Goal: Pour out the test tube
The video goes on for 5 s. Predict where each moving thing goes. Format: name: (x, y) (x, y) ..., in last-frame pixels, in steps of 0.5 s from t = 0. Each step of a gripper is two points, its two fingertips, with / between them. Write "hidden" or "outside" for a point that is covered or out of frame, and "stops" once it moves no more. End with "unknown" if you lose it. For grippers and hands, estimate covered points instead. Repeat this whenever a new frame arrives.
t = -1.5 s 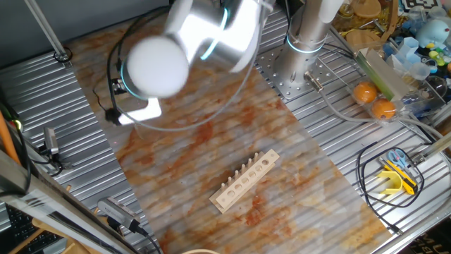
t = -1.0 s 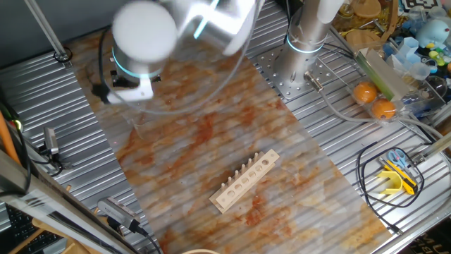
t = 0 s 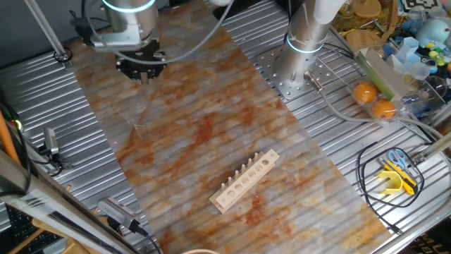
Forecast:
clear glass test tube: (146, 80) (154, 90) (162, 101) (167, 109) (170, 114) (171, 117) (172, 118) stops
gripper: (149, 82)/(144, 82) (158, 89)/(153, 90) (164, 97)/(160, 99) (168, 105)/(164, 107) (170, 107)/(166, 109) stops

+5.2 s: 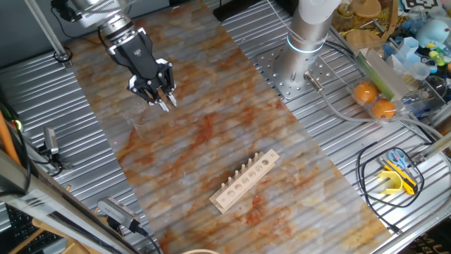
clear glass test tube: (174, 119) (174, 119) (179, 121) (191, 125) (200, 131) (206, 138) (212, 145) (217, 149) (222, 153) (226, 157) (230, 159)
gripper: (172, 107)/(168, 110) (174, 107)/(170, 110) (178, 109)/(174, 112) (194, 113)/(191, 116) (197, 113)/(193, 116) (201, 120)/(198, 123) (212, 136)/(209, 139) (224, 142)/(220, 146) (226, 145)/(222, 149) (226, 146)/(223, 149) (227, 148)/(224, 152)

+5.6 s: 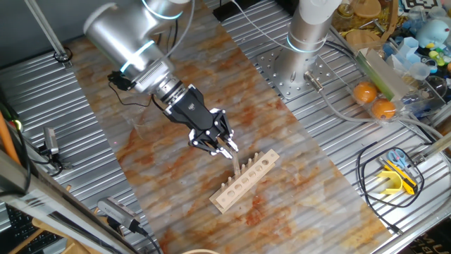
clear glass test tube: (235, 162) (239, 164) (241, 163) (241, 163) (241, 163) (241, 163) (244, 167) (248, 170) (249, 170) (247, 169) (245, 169)
gripper: (237, 153)/(234, 157) (240, 156)/(237, 159) (242, 156)/(239, 160) (242, 155)/(239, 159) (242, 157)/(238, 160) (242, 156)/(239, 160) (244, 158)/(240, 161) (251, 163)/(248, 167) (250, 162)/(247, 165) (248, 162)/(245, 166) (246, 163)/(243, 166)

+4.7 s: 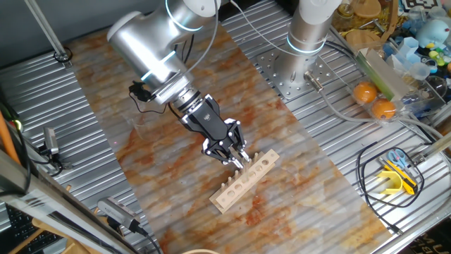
gripper: (247, 162)/(244, 166) (245, 163)/(242, 166) (247, 165)/(244, 169) (247, 164)/(244, 167) (248, 163)/(245, 166) (250, 165)/(247, 168) (250, 168)/(247, 171) (247, 170)/(244, 173) stops

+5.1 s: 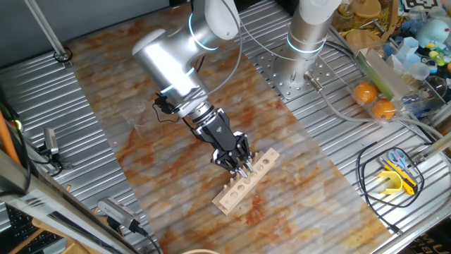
gripper: (251, 172)/(248, 175) (251, 172)/(248, 176) (251, 172)/(248, 176) (252, 172)/(248, 176) (253, 171)/(248, 176) (252, 172)/(247, 178) (254, 167)/(244, 176) (257, 157)/(247, 166) (249, 135)/(238, 143) (239, 119)/(238, 120) (227, 109)/(227, 109)

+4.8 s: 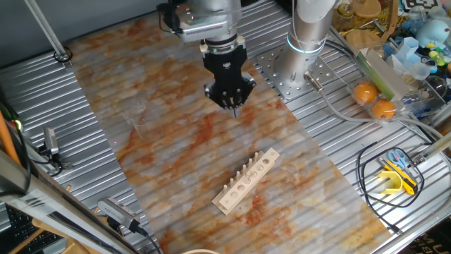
gripper: (234, 115)/(234, 115) (225, 105)/(225, 105) (222, 100)/(222, 100) (206, 91)/(206, 91) (183, 74)/(183, 74) (182, 69)/(182, 69) (178, 72)/(178, 72) (177, 70)/(177, 70) (174, 72)/(174, 72) (179, 71)/(179, 71) (172, 63)/(172, 63)

